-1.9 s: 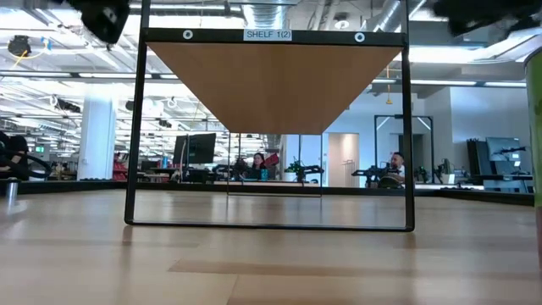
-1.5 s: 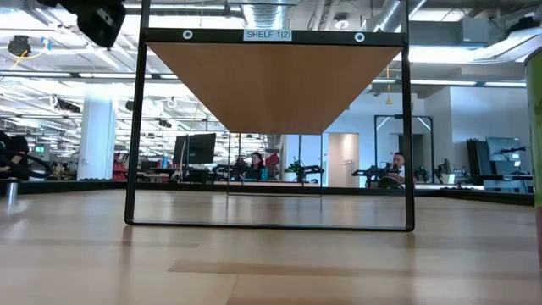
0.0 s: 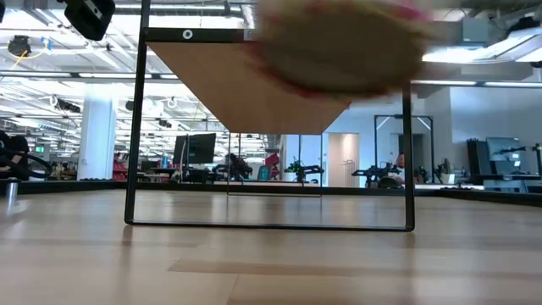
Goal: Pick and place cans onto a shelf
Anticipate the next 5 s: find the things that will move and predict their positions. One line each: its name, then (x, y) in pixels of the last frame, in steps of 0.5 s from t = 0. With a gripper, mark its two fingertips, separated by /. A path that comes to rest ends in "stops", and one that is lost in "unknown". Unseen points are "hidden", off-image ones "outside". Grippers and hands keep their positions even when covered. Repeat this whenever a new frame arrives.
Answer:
green and pink patterned can: (340, 27) (131, 41) (152, 75) (163, 136) (159, 144) (156, 151) stops
robot's right gripper: outside outside outside (193, 51)/(192, 55) (175, 21)/(177, 50) outside outside outside (410, 6)/(409, 7) stops

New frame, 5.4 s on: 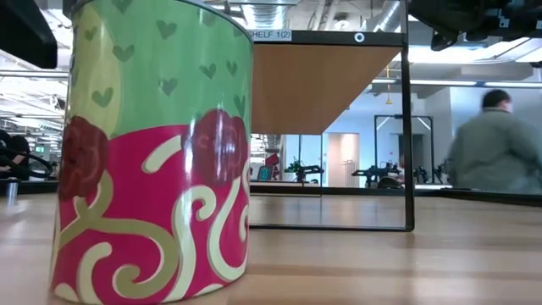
green and pink patterned can: (155, 149) (156, 110) hidden (174, 14) hidden hidden hidden hidden hidden hidden hidden
robot's left gripper: (127, 49)/(60, 49) (68, 23)/(61, 22) outside outside (218, 63)/(218, 63) (248, 76)/(248, 76) (255, 71)/(255, 70) (260, 66)/(260, 66) (264, 75)/(264, 75) stops
robot's right gripper: (409, 8)/(408, 9) (409, 8)/(408, 9) (409, 10)/(408, 10) (409, 10)/(408, 11) (403, 18)/(403, 18) stops

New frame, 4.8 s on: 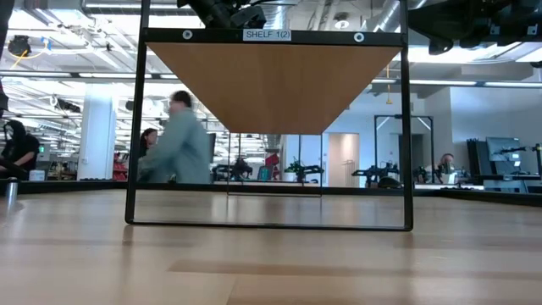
robot's left gripper: (261, 77)/(262, 76) (261, 77)/(262, 76) (262, 76)/(262, 75) (262, 76)/(264, 72) (232, 62)/(232, 61) (219, 101)/(219, 101) (233, 110)/(233, 110) (230, 80)/(230, 80) (196, 78)/(196, 78) (165, 70)/(165, 70) (154, 73)/(154, 73)
robot's right gripper: (402, 19)/(401, 20) (402, 19)/(401, 20) (402, 19)/(401, 20) (402, 19)/(401, 20) (402, 22)/(401, 23) (399, 26)/(398, 27) (399, 27)/(398, 27) (398, 32)/(397, 33) (395, 72)/(395, 72) (418, 75)/(417, 75) (421, 80)/(421, 81)

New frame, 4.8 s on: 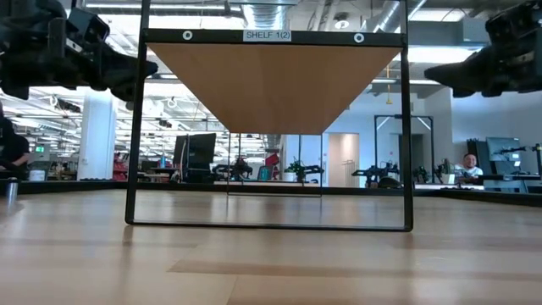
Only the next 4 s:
robot's left gripper: (157, 67)/(157, 67) (151, 70)/(151, 70) (148, 77)/(148, 77) stops
robot's right gripper: (426, 74)/(425, 75) (417, 91)/(416, 92) stops

